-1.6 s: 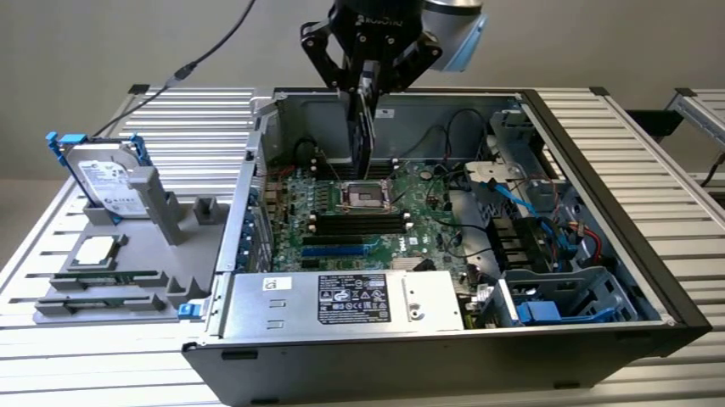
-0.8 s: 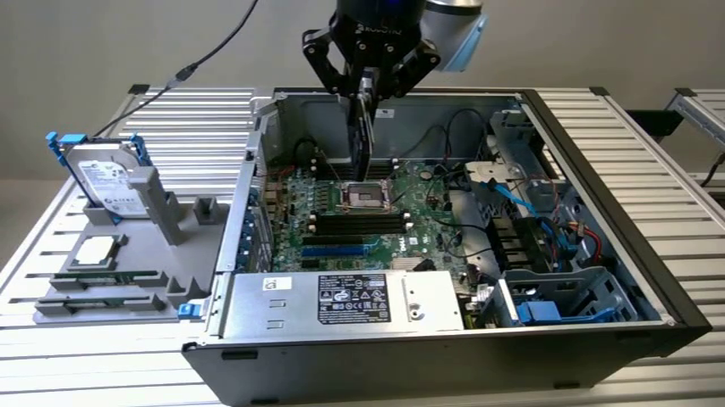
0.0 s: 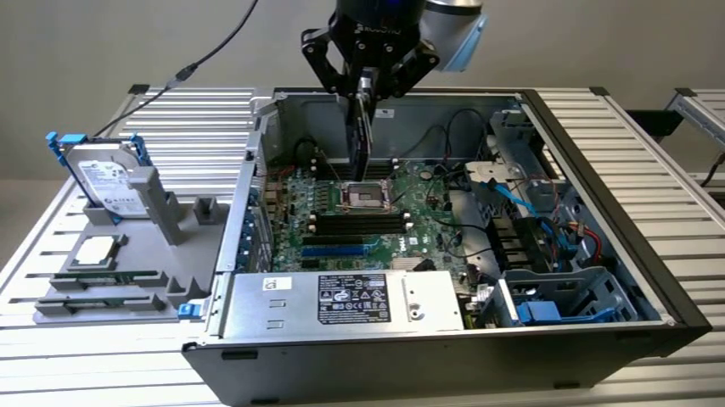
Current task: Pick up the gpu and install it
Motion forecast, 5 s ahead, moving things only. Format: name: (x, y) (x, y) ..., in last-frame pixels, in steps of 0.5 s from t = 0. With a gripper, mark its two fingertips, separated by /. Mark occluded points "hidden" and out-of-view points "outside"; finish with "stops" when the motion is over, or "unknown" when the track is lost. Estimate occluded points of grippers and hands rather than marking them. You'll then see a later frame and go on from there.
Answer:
gripper: (364, 120)/(349, 119) (362, 120)/(348, 119) (362, 120)/(347, 119) (367, 121)/(353, 121) (372, 122)/(358, 123) (376, 123)/(362, 125) (376, 124)/(363, 127) (375, 126)/(363, 130) (374, 127)/(362, 132) stops

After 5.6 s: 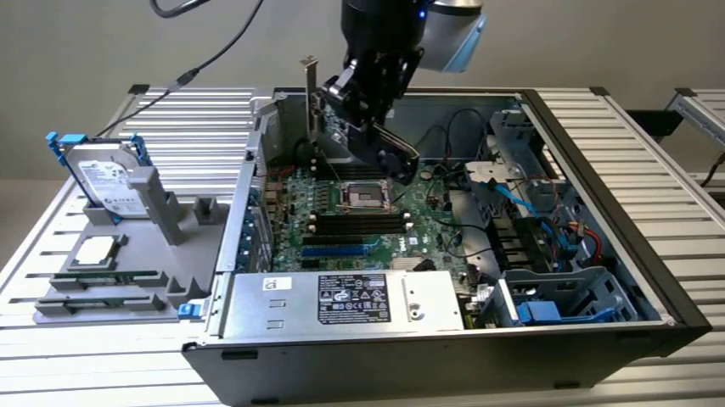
graphics card with black cooler: (359, 140) (358, 142) (356, 143) (355, 146) (353, 148) (351, 151) (350, 154) (349, 158) (350, 162) (350, 167) (352, 171)
gripper: (371, 134)/(362, 141) (369, 136)/(362, 143) (368, 139)/(361, 147) (366, 141)/(361, 150) (365, 144)/(361, 153) (364, 146)/(361, 155) (363, 149)/(361, 158) (361, 152)/(361, 162) (360, 155)/(361, 165) (359, 159)/(361, 168) (362, 161)/(364, 171)

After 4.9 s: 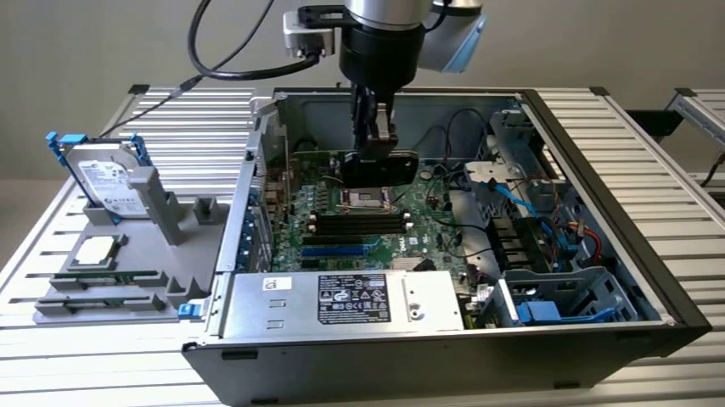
graphics card with black cooler: (351, 171) (350, 174) (346, 177) (342, 181) (340, 183) (337, 189) (334, 193) (333, 196) (332, 198) (330, 201) (329, 204)
gripper: (361, 161)/(364, 170) (361, 163)/(364, 172) (354, 167)/(356, 176) (353, 170)/(354, 180) (350, 173)/(351, 182) (348, 181)/(349, 191) (346, 184)/(347, 193) (344, 187)/(345, 196) (343, 190)/(344, 200) (342, 194)/(343, 204) (341, 197)/(342, 207)

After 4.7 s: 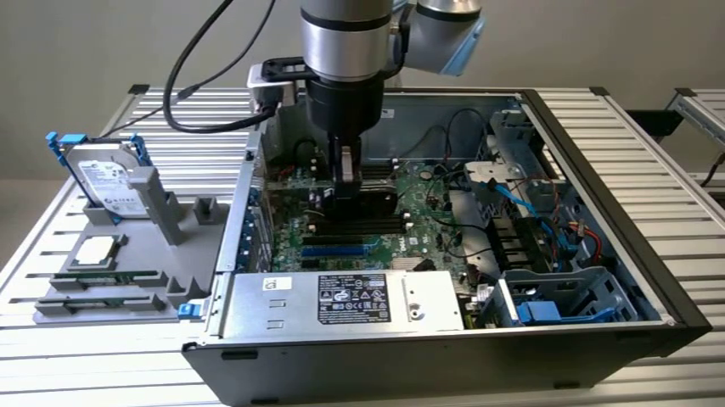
graphics card with black cooler: (330, 202) (329, 205) (328, 208) (327, 211) (327, 213) (326, 216) stops
gripper: (342, 195)/(343, 205) (341, 198)/(342, 208) (340, 202)/(341, 211) (339, 205)/(340, 215) (338, 209)/(339, 218) (338, 211)/(339, 221) stops

